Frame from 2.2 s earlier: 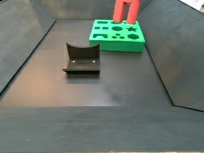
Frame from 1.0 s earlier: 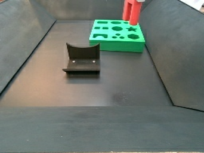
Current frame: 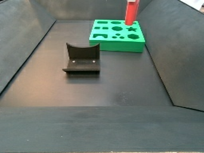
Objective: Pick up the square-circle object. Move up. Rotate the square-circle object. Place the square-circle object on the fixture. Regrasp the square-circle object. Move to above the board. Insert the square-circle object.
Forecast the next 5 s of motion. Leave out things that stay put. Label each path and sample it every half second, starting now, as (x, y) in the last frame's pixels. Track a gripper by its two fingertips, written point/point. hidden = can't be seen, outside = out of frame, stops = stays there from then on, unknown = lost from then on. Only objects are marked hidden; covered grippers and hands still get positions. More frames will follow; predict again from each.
red two-pronged square-circle peg: (133, 4) (133, 4) (133, 4) (133, 4) (132, 8) (130, 25) (127, 41) (126, 50) stops
gripper: outside outside outside outside (139, 2)/(126, 2) (135, 24)/(123, 25) (132, 41)/(121, 41) (136, 49)/(113, 49) (138, 36)/(114, 36) (140, 29)/(116, 31) (138, 28)/(118, 34)

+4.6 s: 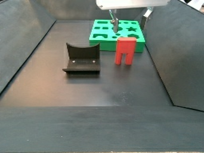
gripper: (140, 29)/(117, 32) (137, 28)/(119, 34) (133, 26)/(123, 36) (129, 26)/(128, 37) (125, 25)/(132, 37) (121, 26)/(137, 36) (118, 27)/(140, 35) (116, 28)/(141, 33) (116, 30)/(141, 31) (116, 37)/(140, 37) (115, 49)/(138, 49)

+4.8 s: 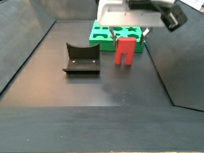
red two-pronged square-circle peg: (126, 50) (126, 43) (127, 35) (128, 17) (130, 3) hidden hidden hidden hidden hidden (125, 4)
gripper: (115, 45)/(139, 45) (121, 51)/(131, 51) (121, 37)/(132, 37) (121, 19)/(133, 19) outside outside outside outside outside outside (123, 7)/(131, 6)

